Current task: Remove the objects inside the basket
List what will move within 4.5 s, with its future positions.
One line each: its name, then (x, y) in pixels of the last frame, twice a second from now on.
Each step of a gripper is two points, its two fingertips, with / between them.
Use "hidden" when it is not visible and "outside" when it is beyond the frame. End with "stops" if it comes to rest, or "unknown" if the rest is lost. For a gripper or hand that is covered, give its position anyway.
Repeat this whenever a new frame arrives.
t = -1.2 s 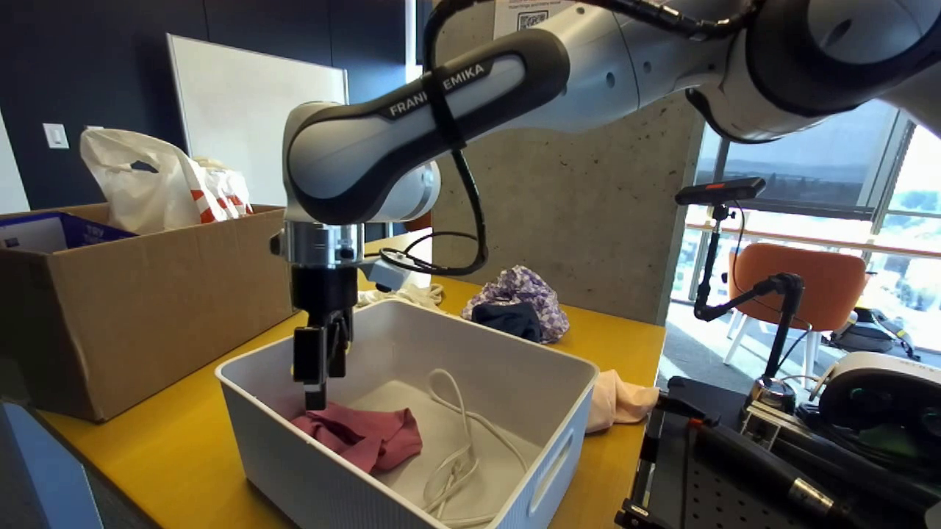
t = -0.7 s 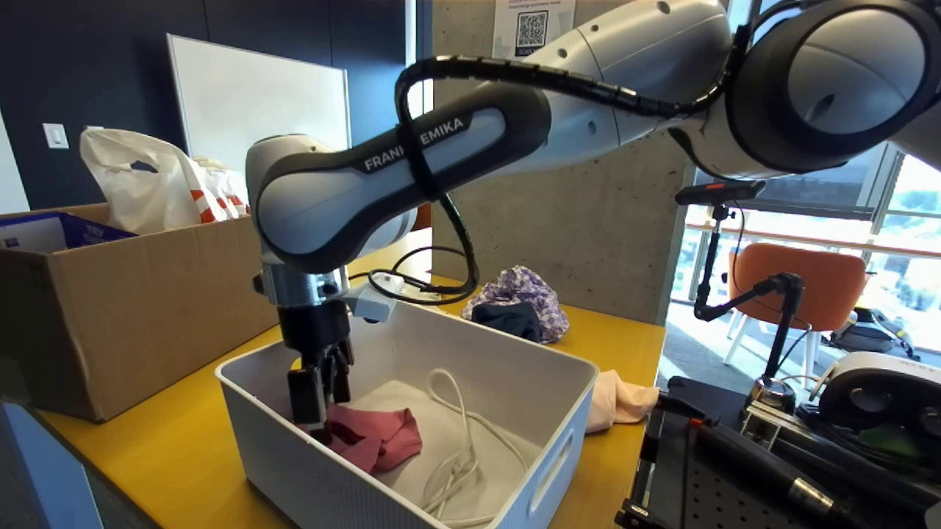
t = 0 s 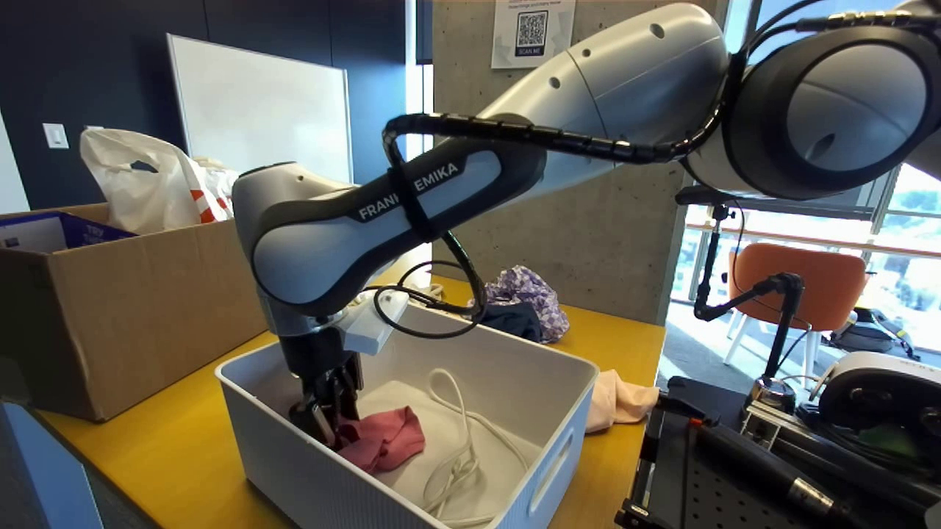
dark pink cloth: (366, 439) (376, 385) (386, 330) (416, 277) (526, 227) (614, 258) (628, 311) (614, 341) (597, 353) (597, 351)
gripper: (353, 424)/(338, 454) (350, 424)/(347, 428) (360, 342)/(357, 345) (418, 242)/(415, 244) (529, 197)/(526, 199) (626, 239)/(624, 241) (634, 288)/(632, 290) (615, 328)/(613, 330) (604, 336)/(599, 340) (604, 281)/(584, 293)

